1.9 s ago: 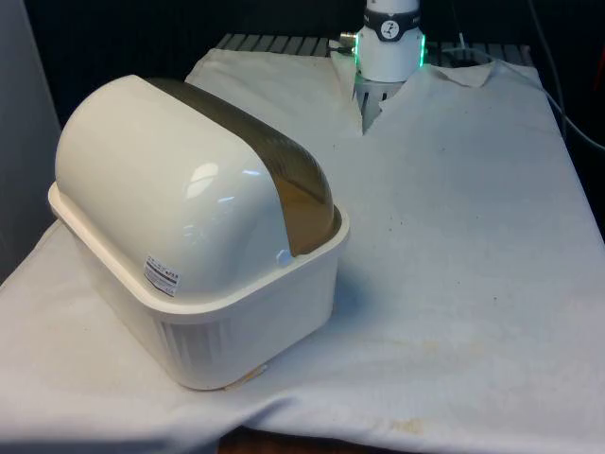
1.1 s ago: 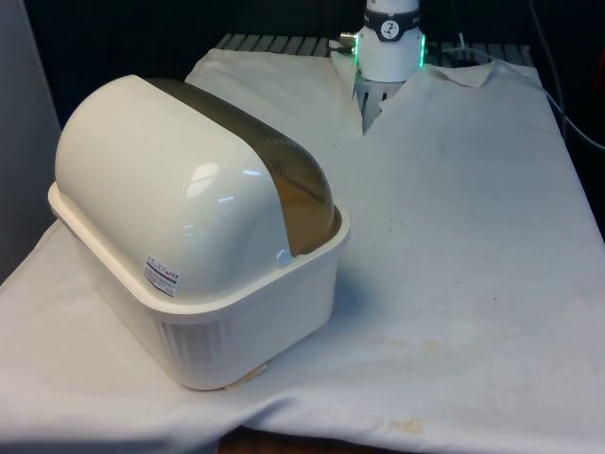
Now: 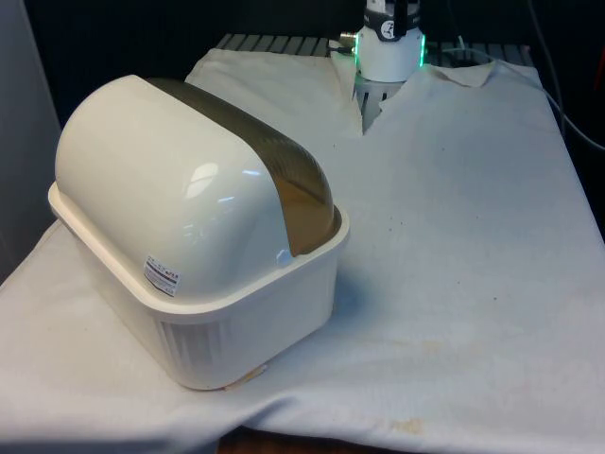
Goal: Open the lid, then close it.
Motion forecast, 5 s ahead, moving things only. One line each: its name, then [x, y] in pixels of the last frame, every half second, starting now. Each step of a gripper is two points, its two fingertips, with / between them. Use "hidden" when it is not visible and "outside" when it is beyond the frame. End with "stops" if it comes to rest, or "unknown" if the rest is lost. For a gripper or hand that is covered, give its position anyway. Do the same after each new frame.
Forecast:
black robot gripper: [397, 34]/[403, 34] [389, 62]/[395, 62] [382, 86]/[388, 86] [376, 106]/[383, 106] [373, 120]/[380, 120] [368, 130]/[376, 130] [362, 140]/[369, 140] [354, 150]/[362, 150] [350, 153]/[358, 153] [343, 153]/[351, 153] [334, 152]/[341, 152]

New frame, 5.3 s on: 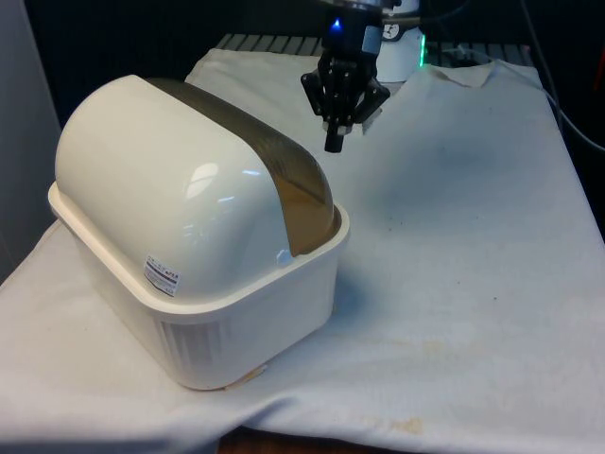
translucent brown lid: [251, 154] [251, 154] [251, 154] [251, 154] [251, 154] [251, 154] [251, 154] [248, 153] [243, 151] [239, 149] [235, 147]
black robot gripper: [328, 150]/[336, 151] [312, 157]/[320, 158] [300, 156]/[307, 157] [293, 159]/[301, 161] [289, 159]/[296, 161] [284, 160]/[291, 161] [279, 158]/[286, 160] [275, 156]/[281, 158] [268, 147]/[275, 149] [260, 135]/[267, 137] [250, 123]/[257, 125]

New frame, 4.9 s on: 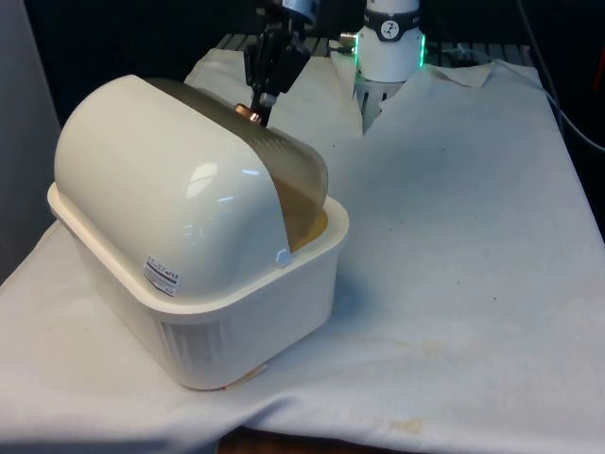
translucent brown lid: [236, 148] [228, 147] [218, 147] [209, 148] [204, 150] stops
black robot gripper: [253, 125]/[260, 127] [238, 114]/[245, 116] [223, 107]/[230, 110] [208, 103]/[215, 106] [199, 89]/[206, 92] [194, 59]/[201, 62] [190, 25]/[197, 29] [198, 8]/[204, 11] [218, 8]/[226, 10] [238, 10]/[246, 13] [217, 18]/[225, 21]

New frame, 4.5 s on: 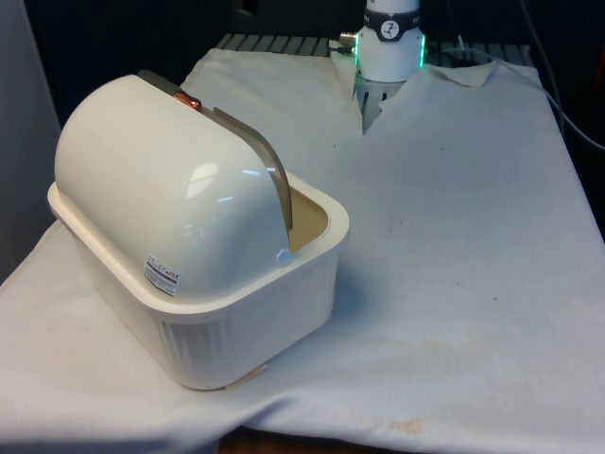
translucent brown lid: [199, 151] [199, 151] [199, 151] [199, 151] [199, 151] [199, 151] [199, 151] [201, 151] [206, 149] [214, 145] [227, 140]
white domed storage box: [197, 227] [197, 227] [197, 227] [197, 227] [197, 227] [197, 227] [197, 227] [197, 227] [197, 227] [201, 224] [208, 220]
black robot gripper: [238, 10]/[246, 13] [217, 18]/[225, 21] [197, 26]/[204, 28] [176, 34]/[183, 36] [166, 56]/[173, 58] [160, 75]/[168, 77] [160, 90]/[168, 92] [167, 98]/[176, 100] [180, 101]/[189, 104] [194, 104]/[203, 106] [210, 100]/[219, 102]

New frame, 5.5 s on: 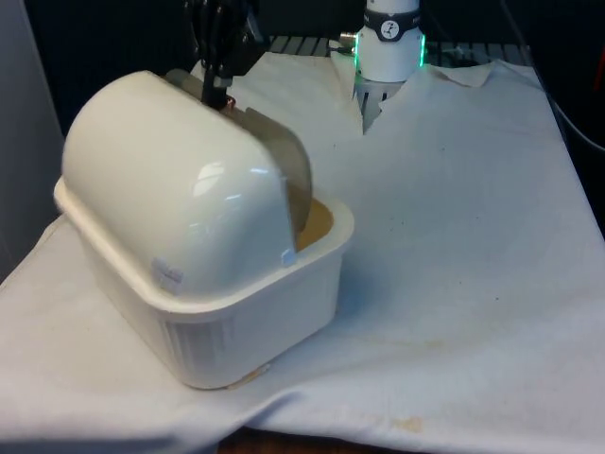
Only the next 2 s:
translucent brown lid: [221, 145] [231, 146] [251, 151] [255, 154] [256, 154]
black robot gripper: [206, 106]/[215, 109] [227, 113]/[235, 115] [267, 121]/[274, 123] [299, 115]/[306, 117] [322, 102]/[330, 104]

